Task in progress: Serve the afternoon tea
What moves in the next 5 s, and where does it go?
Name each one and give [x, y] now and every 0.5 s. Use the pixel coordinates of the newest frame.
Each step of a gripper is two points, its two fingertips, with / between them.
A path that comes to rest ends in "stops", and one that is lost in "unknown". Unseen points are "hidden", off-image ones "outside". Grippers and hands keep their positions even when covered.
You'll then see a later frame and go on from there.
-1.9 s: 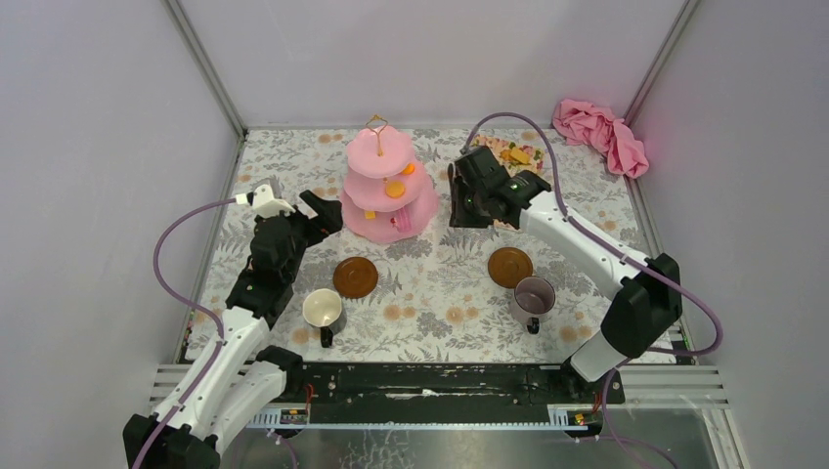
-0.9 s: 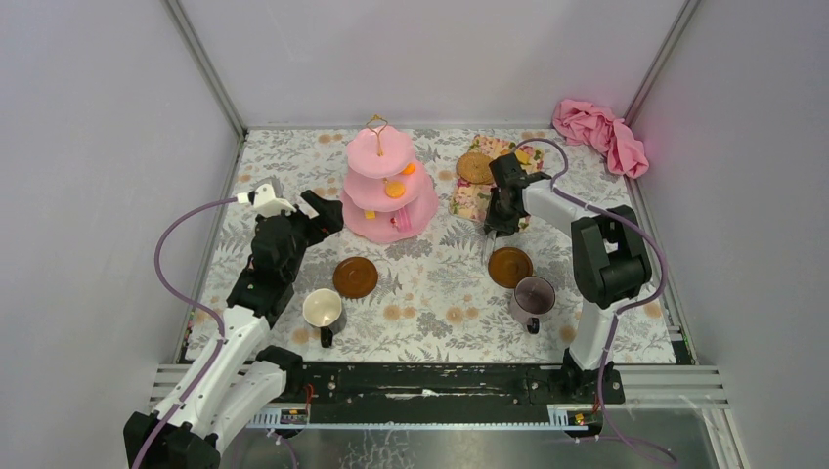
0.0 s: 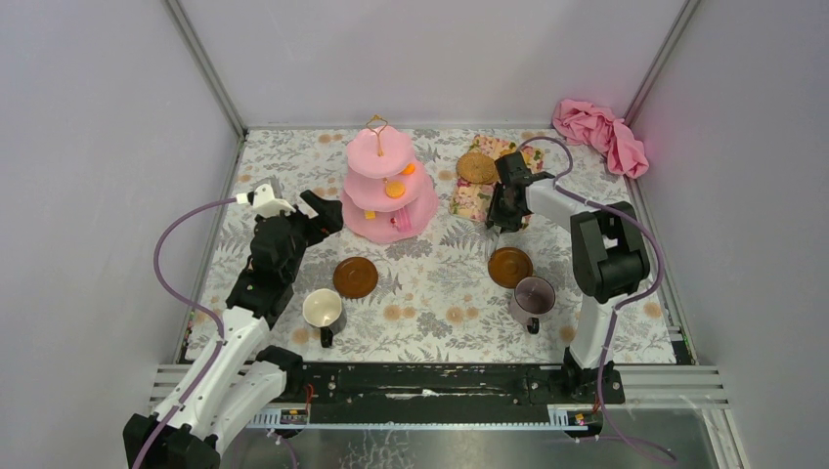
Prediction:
metal tongs with black tips: [503, 215] [508, 212] [514, 209] [519, 206] [521, 202] [522, 201] [523, 203] [500, 209] [465, 227] [420, 243] [391, 242]
robot's right gripper: [489, 227]/[500, 231] [492, 228]/[503, 233] [500, 226]/[511, 231] [501, 219]/[514, 226] [501, 215]/[514, 222] [504, 214]/[515, 220] [505, 218]/[515, 222] [494, 217]/[503, 221] [454, 232]/[466, 233] [411, 254]/[422, 252] [381, 248]/[392, 246]

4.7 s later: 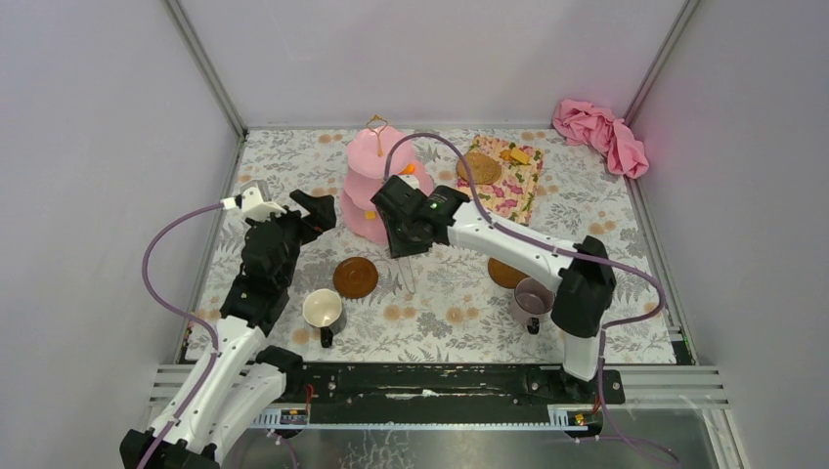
metal tongs with black tips: [400, 246] [384, 238] [374, 228] [376, 218] stops
robot's right gripper: [394, 254]/[405, 252] [372, 244]/[383, 242] [370, 234]/[381, 233] [369, 226]/[379, 225] stops

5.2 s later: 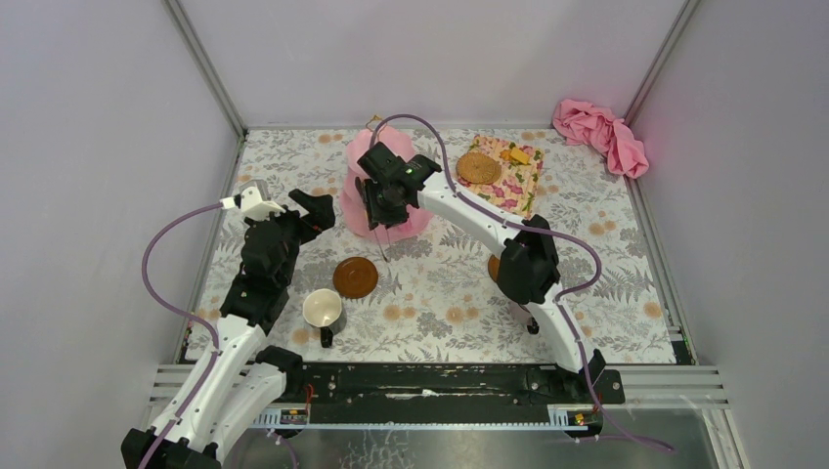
metal tongs with black tips: [376, 216] [378, 215] [402, 231] [428, 245] [459, 224] [490, 196] [503, 181] [508, 171] stops
robot's right gripper: [371, 228]/[385, 226] [373, 226]/[387, 225] [386, 242]/[398, 240] [419, 255]/[432, 254] [463, 234]/[475, 236] [484, 204]/[494, 208] [493, 186]/[502, 192] [494, 171]/[502, 177] [497, 177]/[506, 182] stops

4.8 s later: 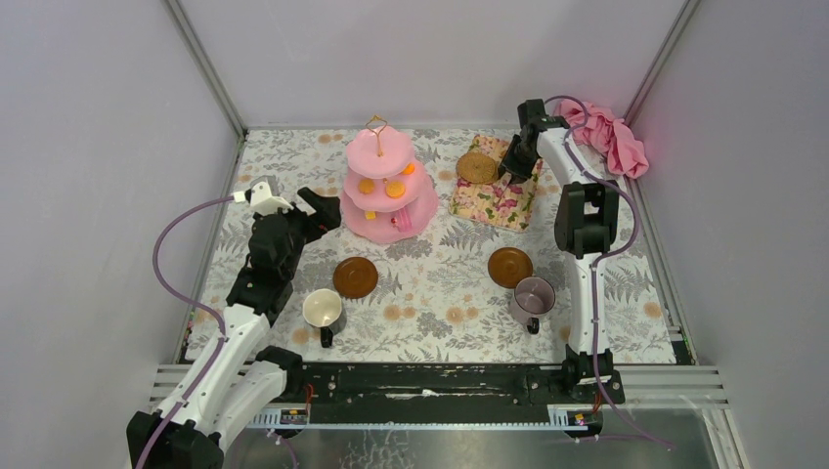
metal tongs with black tips: [510, 168] [514, 175] [517, 183] [519, 187] [519, 189] [520, 188] [520, 185] stops
robot's right gripper: [499, 179]/[509, 184] [502, 187]/[510, 191] [506, 197]/[514, 201] [507, 198]/[514, 202] [509, 203]/[516, 207] [503, 198]/[511, 202] [502, 191]/[511, 196] [506, 193]/[516, 199] stops

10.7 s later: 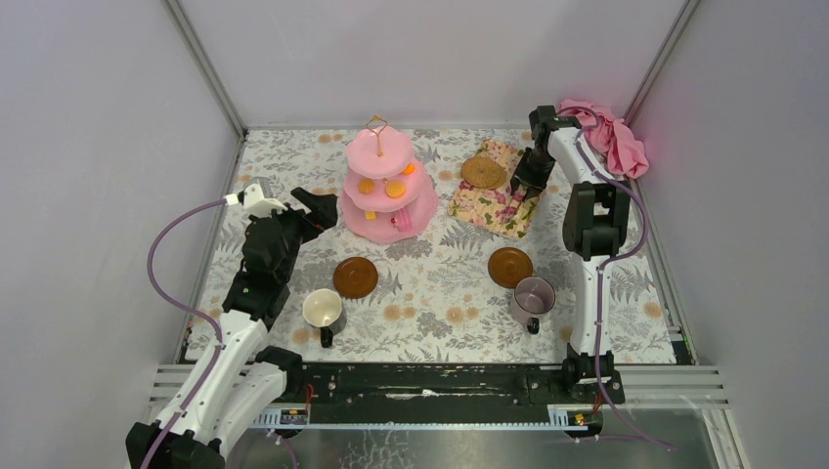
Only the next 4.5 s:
metal tongs with black tips: [525, 187] [520, 197] [518, 203] [513, 205] [500, 222] [492, 228] [486, 231] stops
robot's right gripper: [512, 195]/[522, 201] [508, 213]/[517, 218] [507, 213]/[515, 218] [500, 210]/[508, 215] [488, 228]/[496, 232] [472, 237]/[491, 247] [476, 225]/[495, 231] [498, 182]/[516, 187] [478, 206]/[499, 211] [472, 238]/[502, 242]

